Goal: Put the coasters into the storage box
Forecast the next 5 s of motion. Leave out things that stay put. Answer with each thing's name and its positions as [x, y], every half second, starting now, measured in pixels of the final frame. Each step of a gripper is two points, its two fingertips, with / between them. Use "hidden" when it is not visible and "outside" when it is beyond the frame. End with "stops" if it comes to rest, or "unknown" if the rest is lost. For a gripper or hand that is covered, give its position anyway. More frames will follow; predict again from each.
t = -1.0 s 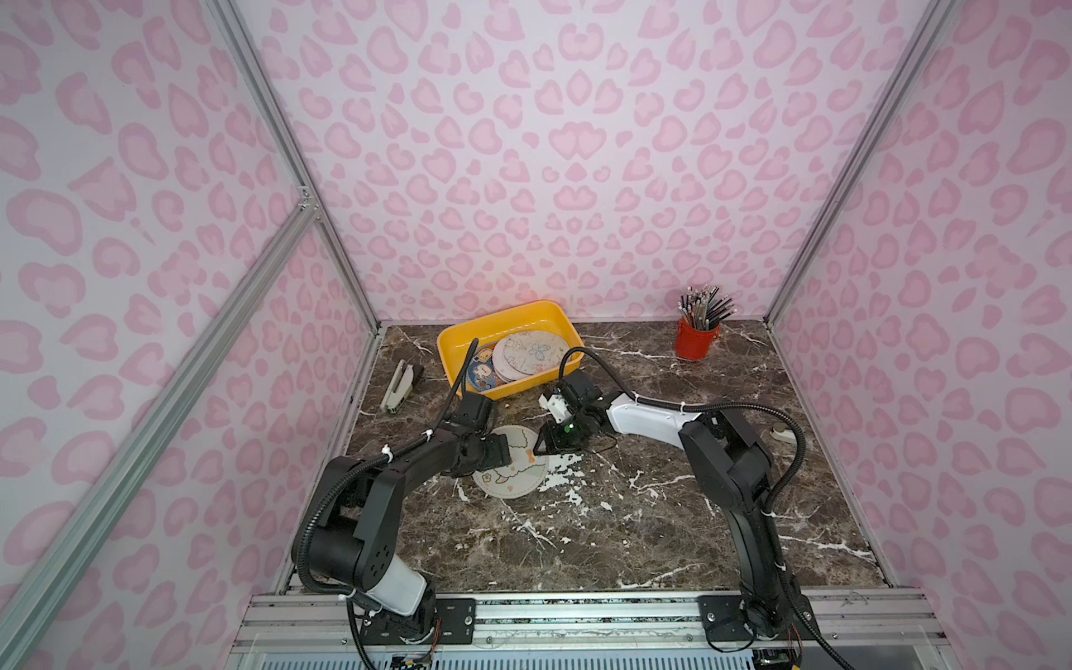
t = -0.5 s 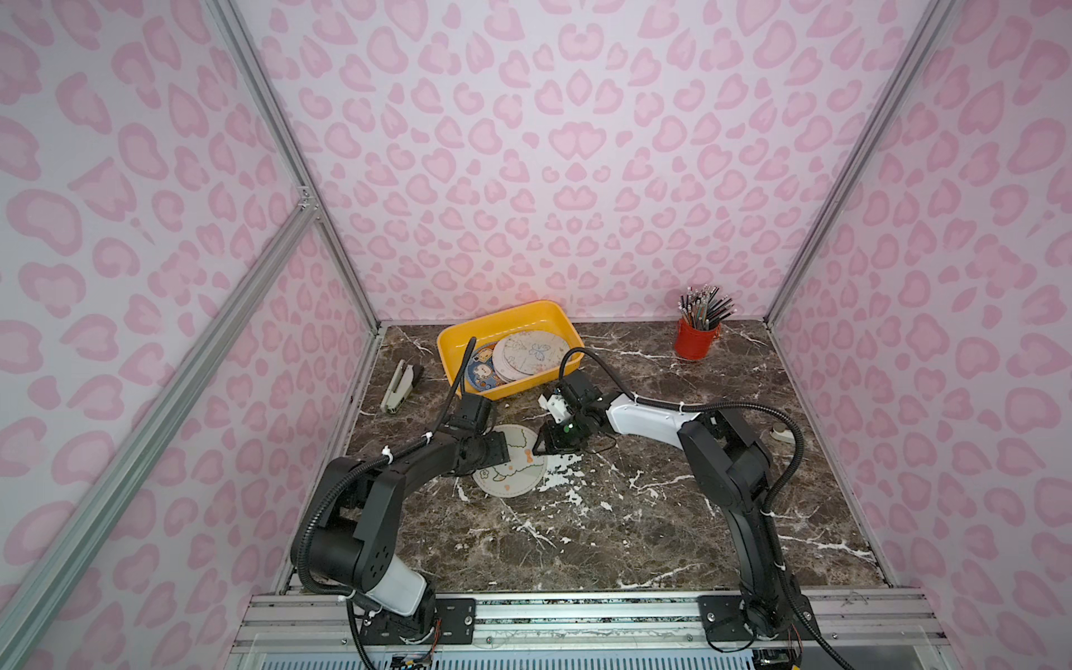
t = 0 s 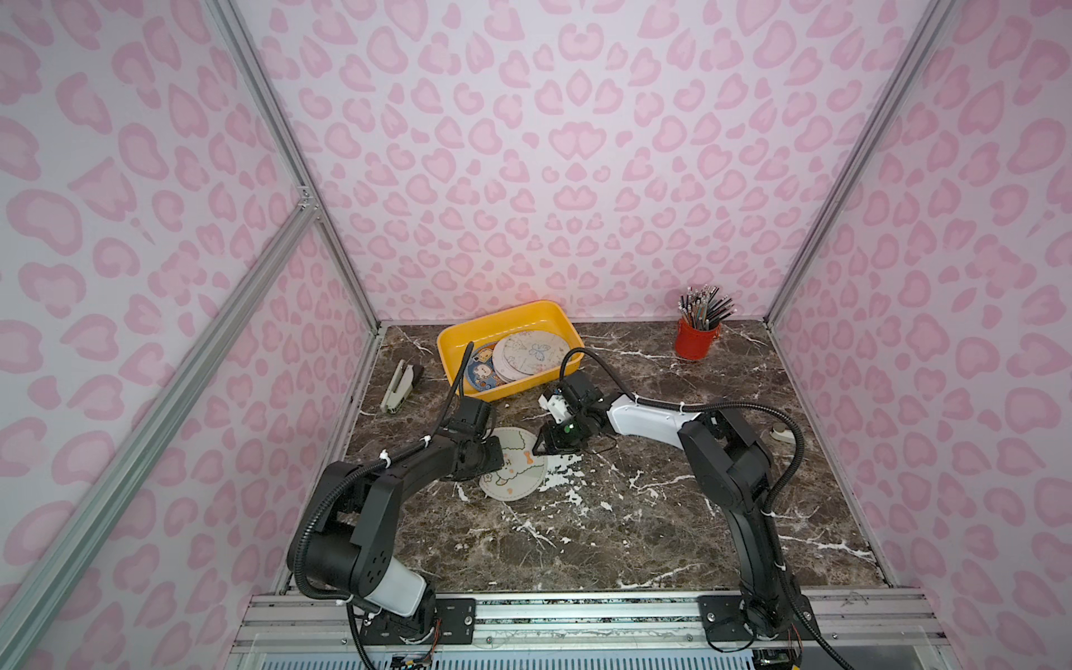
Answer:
round beige patterned coaster: [511, 464] [513, 459] [513, 420] [519, 375] [527, 345] [525, 353] [518, 354] stops
robot's left gripper: [486, 466]/[499, 462] [490, 466]/[492, 465] [500, 421]/[502, 421] [520, 364]/[522, 363] [527, 336]/[528, 335] [490, 349]/[511, 343] [472, 364]/[504, 356] [452, 395]/[490, 391] [438, 411]/[479, 411] [421, 418]/[462, 417] [425, 415]/[465, 414]
robot's right gripper: [534, 453]/[547, 453] [544, 451]/[559, 451] [555, 448]/[574, 449] [568, 441]/[587, 443] [584, 436]/[602, 440] [590, 432]/[608, 436] [607, 408]/[632, 412] [641, 382]/[676, 381] [687, 396]/[725, 398] [693, 402]/[732, 401] [696, 413]/[737, 410]

